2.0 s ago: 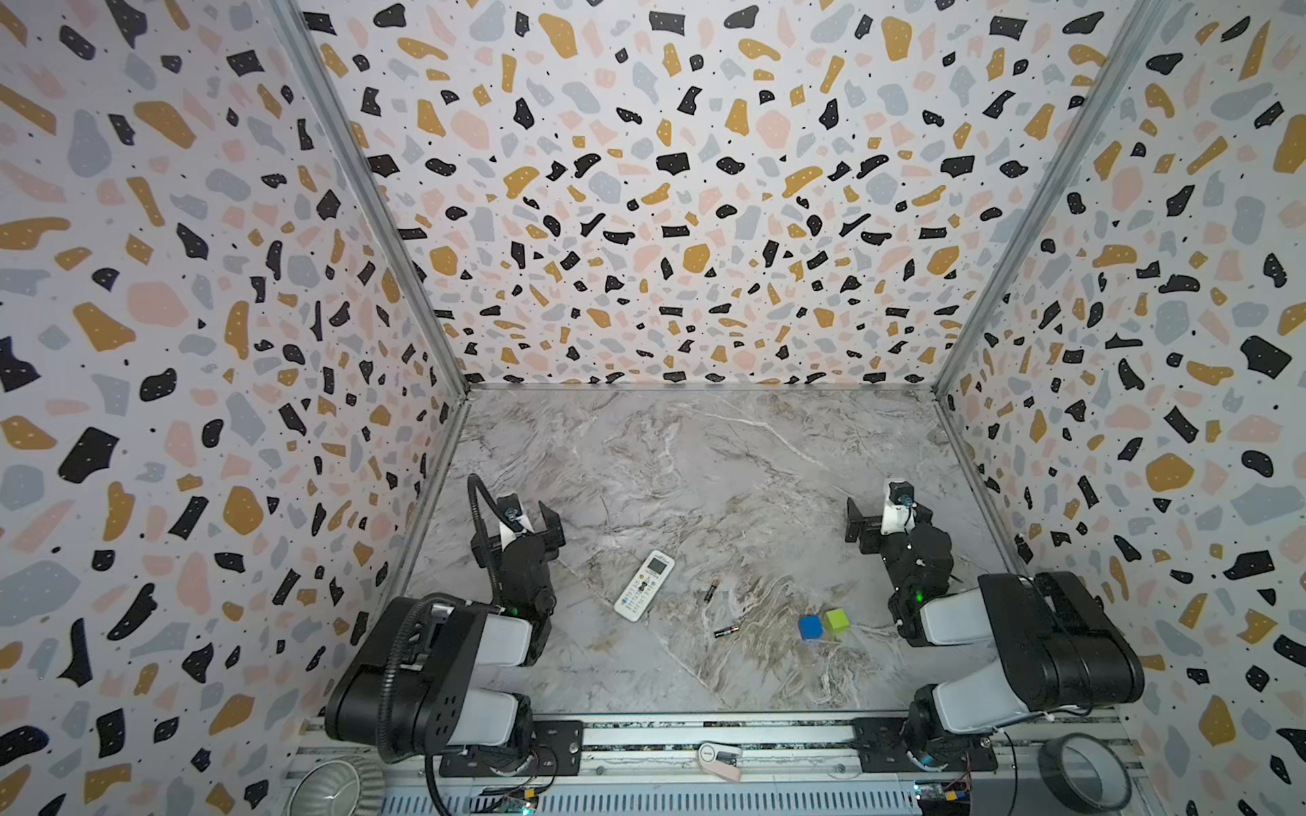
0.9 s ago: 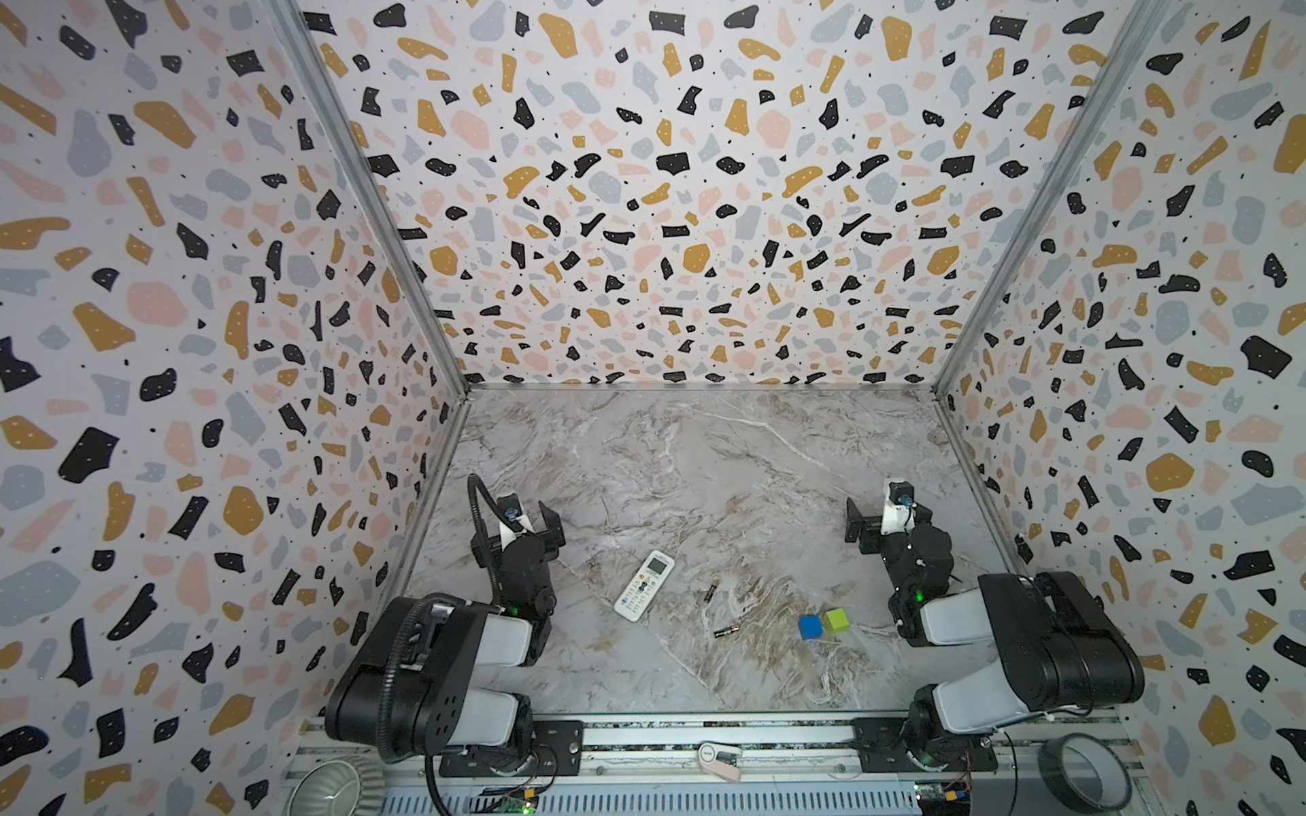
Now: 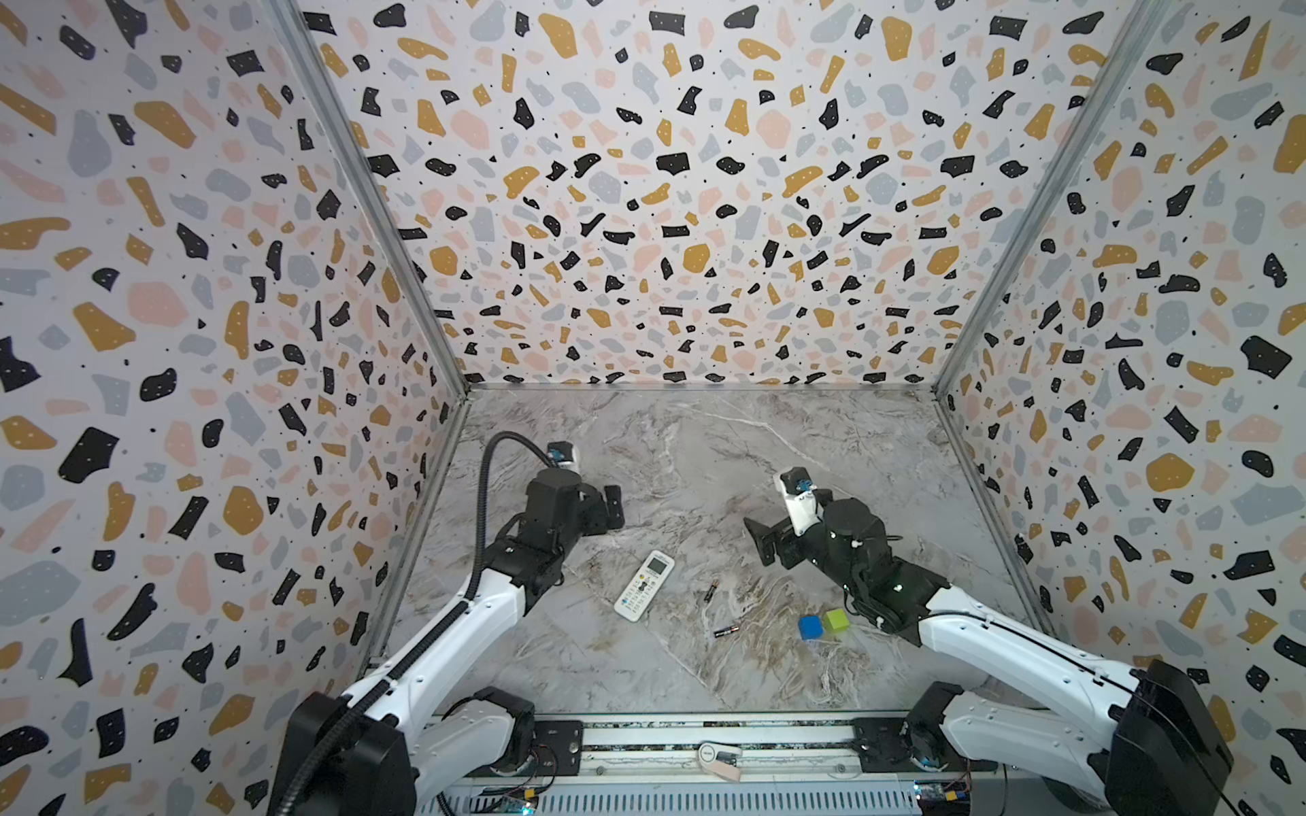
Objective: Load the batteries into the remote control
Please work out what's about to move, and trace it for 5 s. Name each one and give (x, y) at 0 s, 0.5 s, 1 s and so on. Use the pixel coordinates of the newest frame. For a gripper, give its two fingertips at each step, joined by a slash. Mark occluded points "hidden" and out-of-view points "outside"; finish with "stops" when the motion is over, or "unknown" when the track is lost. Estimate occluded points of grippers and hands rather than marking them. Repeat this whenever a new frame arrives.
white remote control: (645, 585) (645, 585) (650, 590) (650, 590) (649, 590) (651, 590) (652, 590) (656, 585) (658, 582) (660, 579) (668, 570)
robot's left gripper: (565, 495)/(617, 490) (620, 538)/(669, 549) (630, 549)/(674, 562) (633, 551)/(680, 567) (636, 555)/(681, 569) (641, 560)/(674, 571) (646, 559)/(672, 567) (647, 551)/(673, 557) (651, 543)/(677, 549) (654, 543)/(681, 548) (668, 538)/(694, 544)
robot's right gripper: (748, 518)/(794, 492) (723, 593)/(758, 556) (712, 614)/(741, 571) (711, 612)/(740, 569) (711, 611)/(740, 567) (712, 611)/(741, 568) (713, 610)/(742, 568) (711, 605)/(742, 566) (709, 602)/(739, 564) (711, 595)/(740, 558) (709, 597)/(731, 556)

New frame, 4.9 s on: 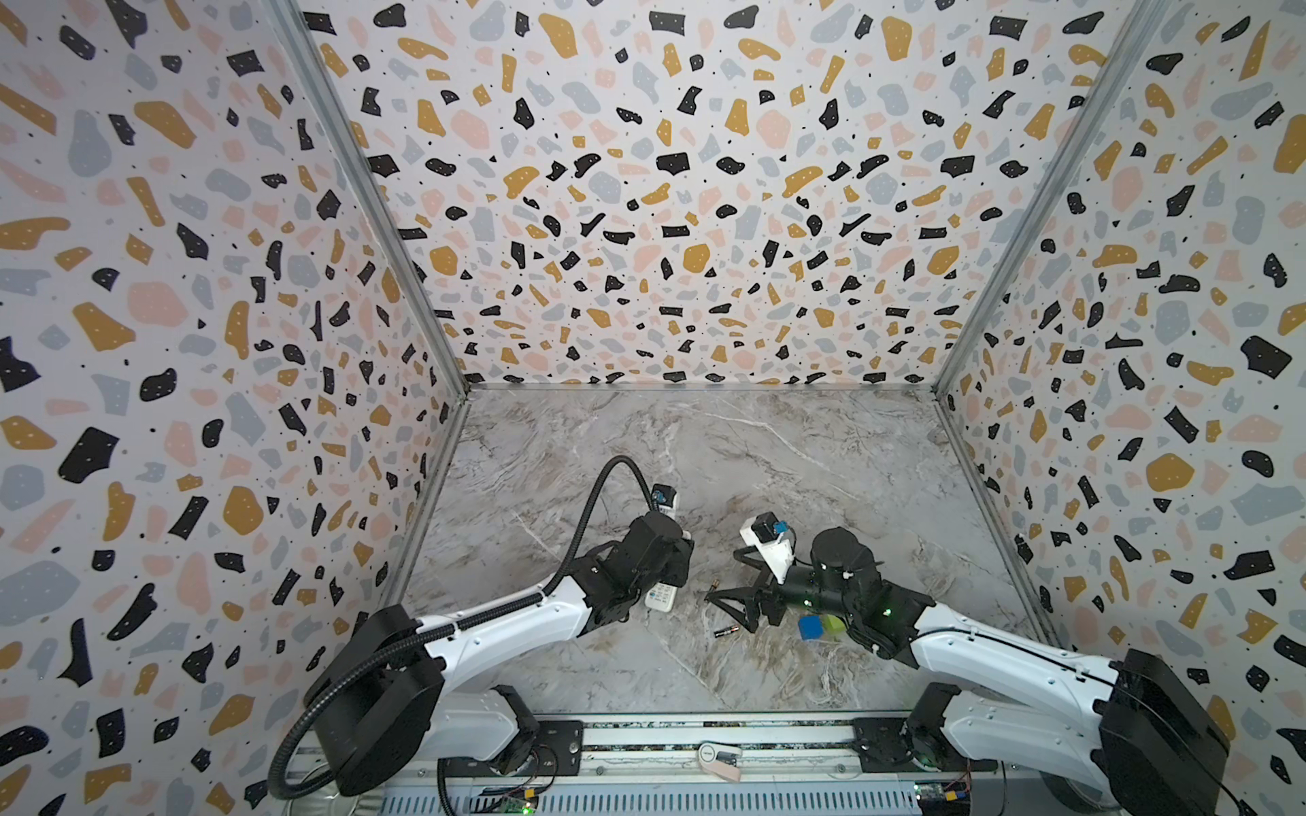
white remote control: (665, 573) (684, 551) (704, 537) (712, 539) (716, 542) (716, 543) (716, 539) (707, 539) (698, 537) stops
robot's left gripper: (665, 539)/(691, 545) (683, 519)/(706, 523) (705, 498)/(722, 507) (716, 499)/(728, 509) (719, 501)/(729, 512) (721, 503)/(731, 517) (705, 498)/(734, 517) (701, 511)/(724, 520) (703, 510)/(719, 515) stops
robot's right gripper: (710, 596)/(733, 557) (714, 602)/(721, 554) (716, 600)/(716, 554) (715, 597)/(708, 551) (703, 595)/(694, 554) (700, 579)/(695, 557) (700, 569)/(704, 547) (694, 565)/(708, 544) stops

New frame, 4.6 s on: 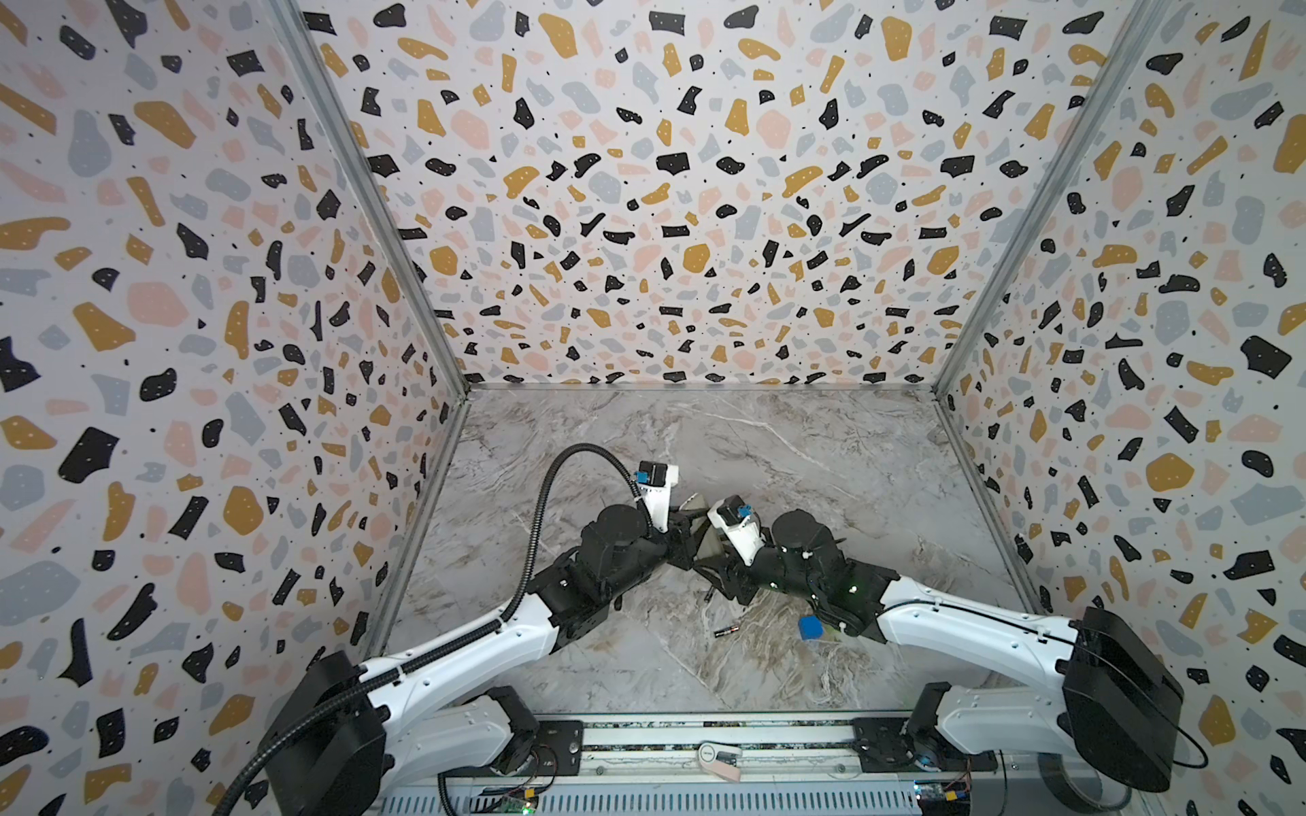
white remote control: (696, 539) (690, 545) (685, 552) (680, 559) (685, 580) (687, 591) stops
robot's left gripper: (702, 509)/(711, 511) (700, 507)/(710, 508) (676, 510)/(686, 510) (679, 528)/(689, 529) (688, 556)/(697, 557) stops
robot's right gripper: (693, 565)/(709, 544) (696, 572)/(718, 539) (705, 592)/(723, 545) (712, 606)/(723, 551) (715, 607)/(724, 556) (704, 636)/(705, 592) (697, 626)/(698, 597) (695, 617)/(696, 594) (695, 616)/(696, 590) stops

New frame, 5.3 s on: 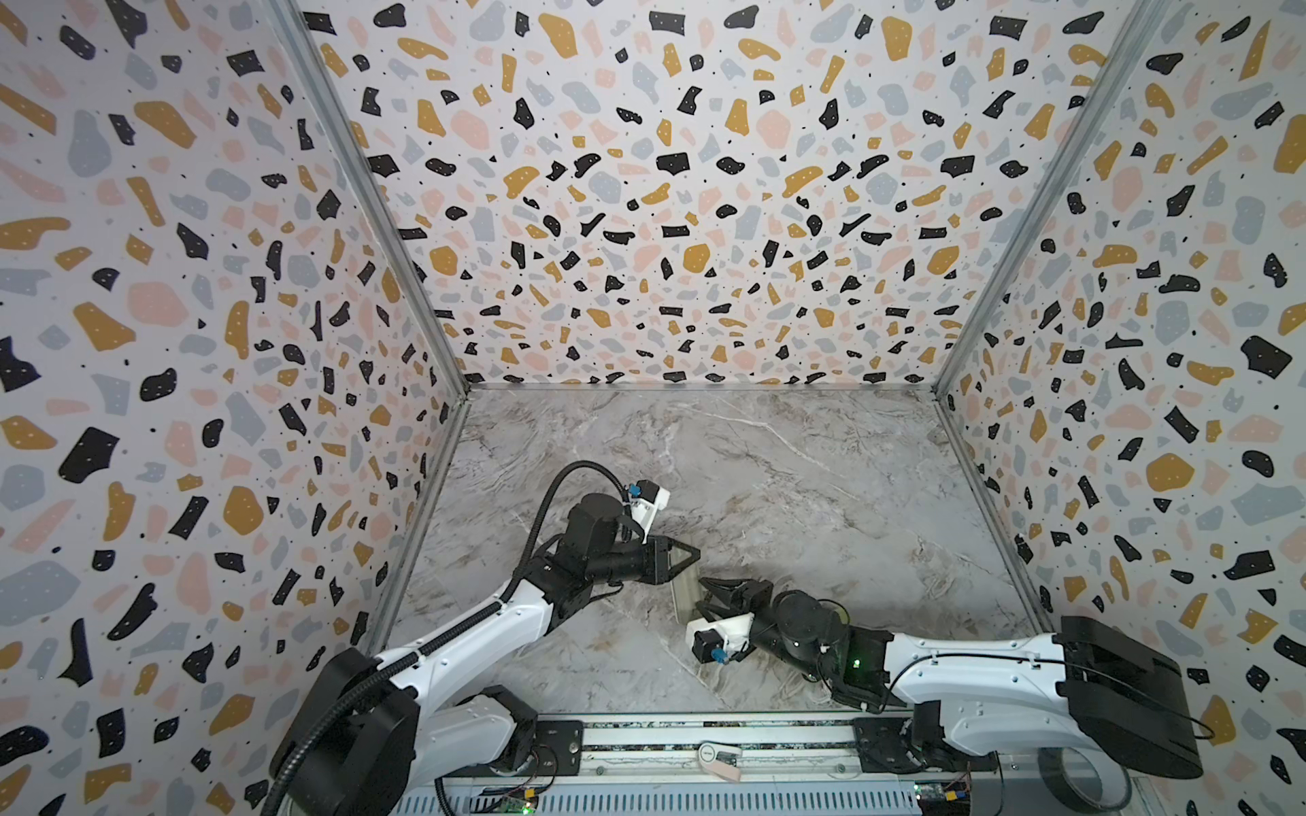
robot's left gripper: (692, 555)/(699, 556) (692, 565)/(699, 565) (698, 576)/(704, 577) stops
robot's right gripper: (699, 601)/(703, 579) (699, 613)/(708, 573) (696, 635)/(702, 584) (693, 633)/(697, 584) (690, 629)/(695, 583) (696, 613)/(706, 571) (693, 624)/(704, 575) (693, 640)/(698, 589) stops

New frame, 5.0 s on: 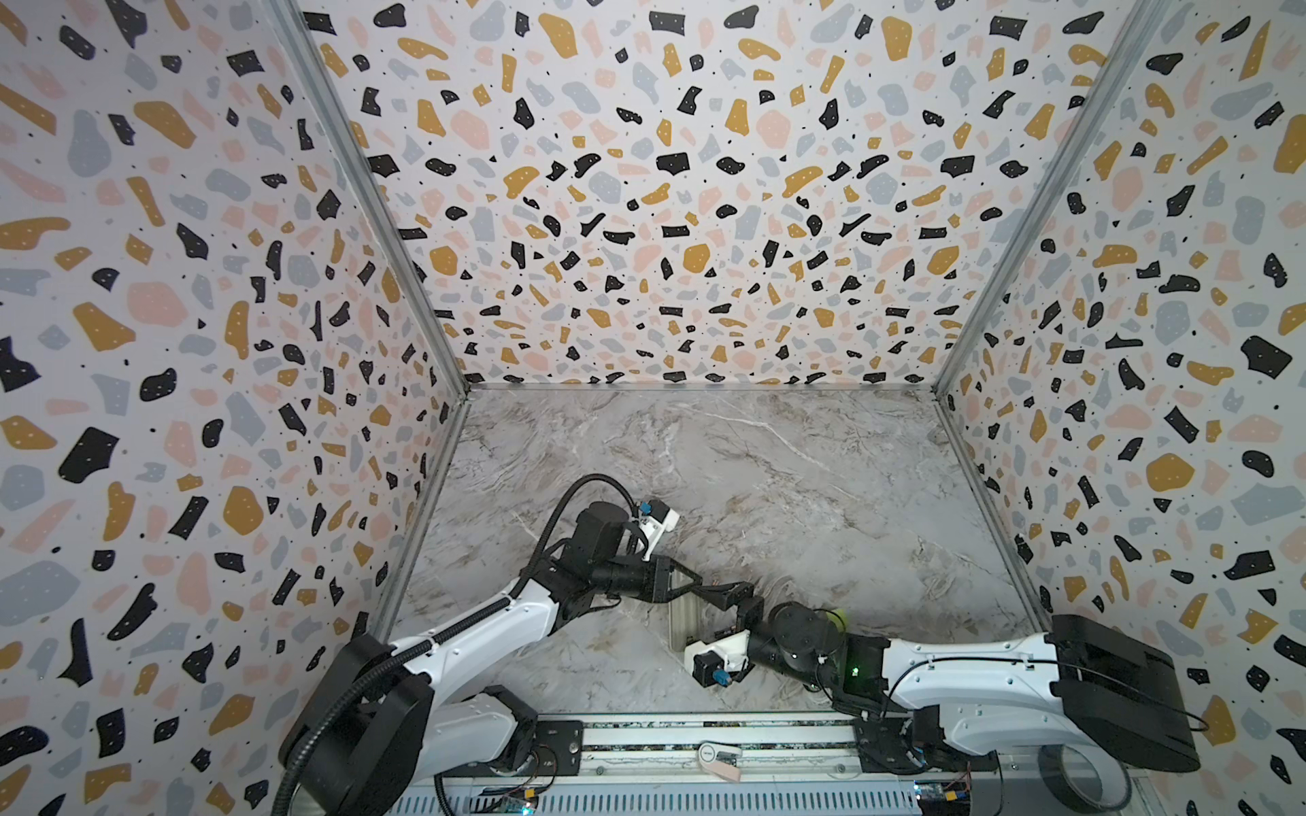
robot's left gripper: (694, 582)/(701, 584) (692, 583)/(699, 584) (692, 578)/(698, 579) (692, 575)/(699, 577) (693, 573)/(699, 575) (693, 573)/(700, 574) (692, 572)/(699, 574) (689, 571)/(696, 572) (688, 571)/(695, 572) (686, 571)/(693, 571) (673, 561)/(681, 561)

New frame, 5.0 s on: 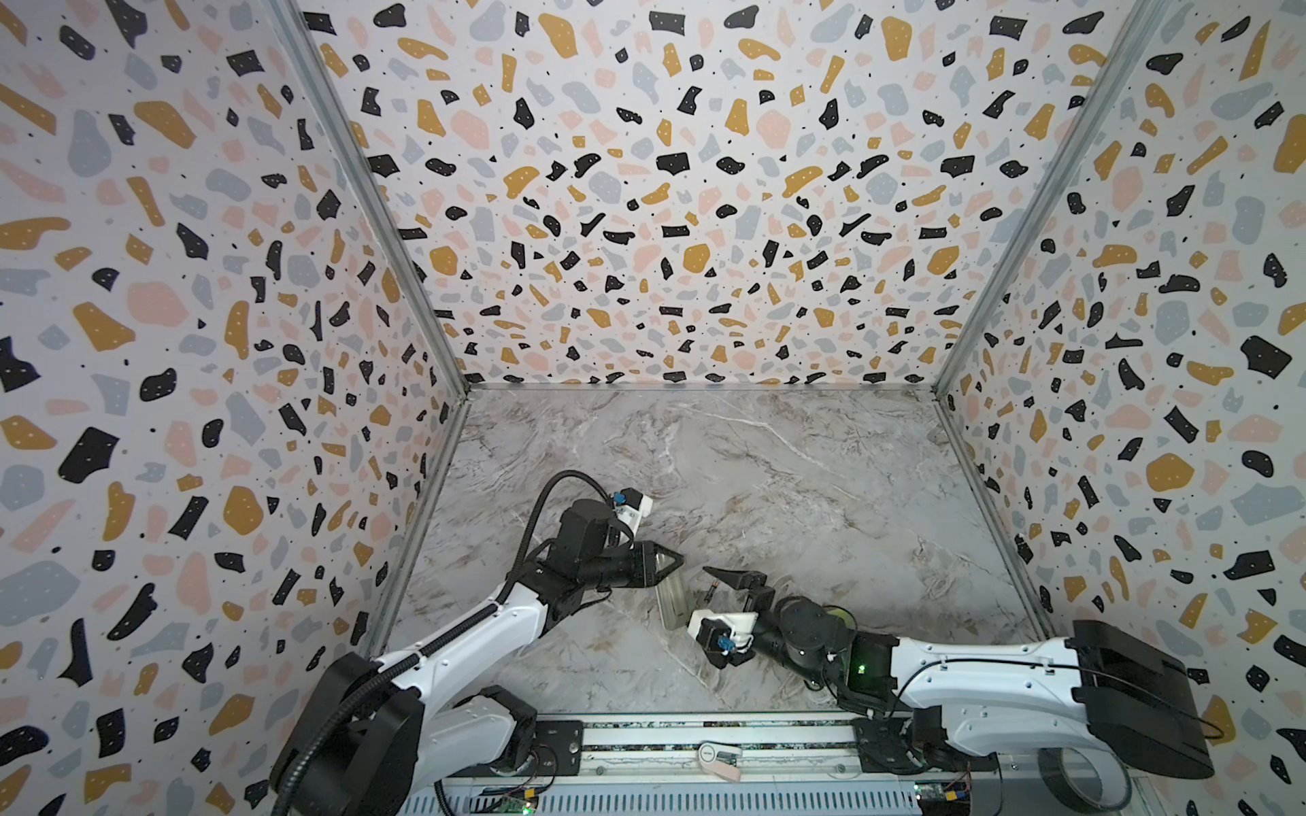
white remote control: (669, 594) (651, 561) (661, 563) stops
robot's left gripper: (673, 561)/(681, 561) (655, 536)/(665, 534) (663, 533)/(673, 531) (669, 535)/(680, 533) (672, 535)/(683, 534) (672, 537)/(683, 536) (670, 537)/(681, 536) (669, 536)/(680, 535) (664, 533)/(675, 532) (659, 530)/(671, 528) (660, 546)/(670, 545)
robot's right gripper: (689, 619)/(706, 567) (694, 575)/(719, 539) (681, 598)/(700, 569) (680, 594)/(694, 573) (682, 589)/(691, 576) (682, 588)/(689, 577) (682, 586)/(688, 578) (683, 586)/(688, 578) (683, 584)/(689, 576) (686, 585)/(692, 577) (718, 575)/(725, 568)

